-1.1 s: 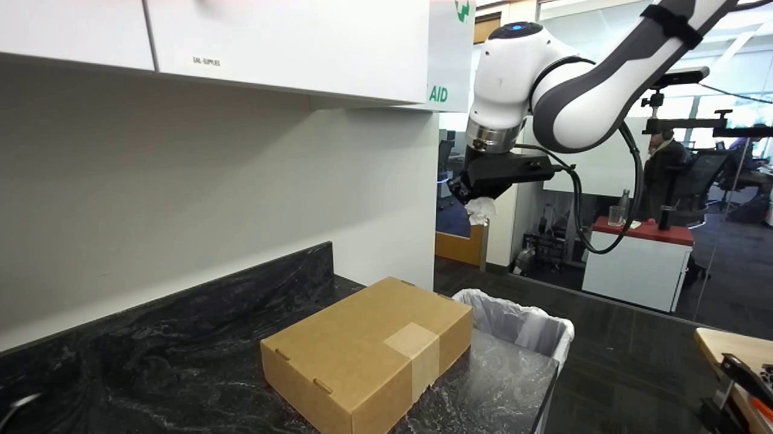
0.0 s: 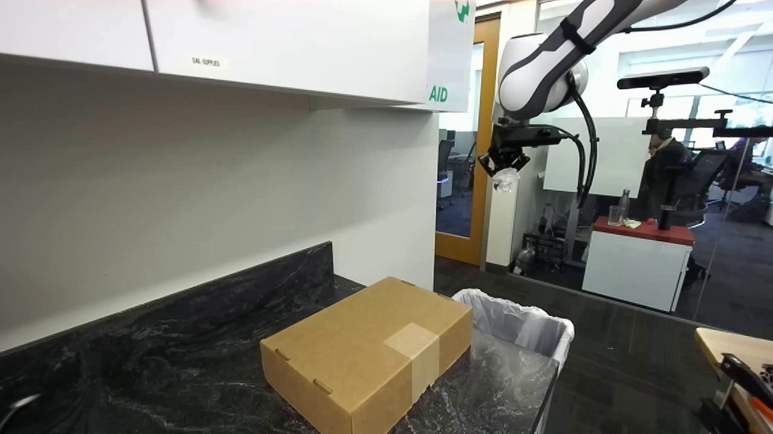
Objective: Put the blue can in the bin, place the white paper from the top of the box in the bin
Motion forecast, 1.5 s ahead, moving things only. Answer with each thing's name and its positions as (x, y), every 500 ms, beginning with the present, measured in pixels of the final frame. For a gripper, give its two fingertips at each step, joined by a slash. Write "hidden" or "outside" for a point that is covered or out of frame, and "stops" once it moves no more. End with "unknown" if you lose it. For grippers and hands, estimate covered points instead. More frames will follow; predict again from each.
crumpled white paper: (505, 180) (493, 307) hidden hidden
gripper: (499, 187)/(497, 187) (502, 193)/(490, 195) (509, 189)/(483, 194) (510, 189)/(481, 195)

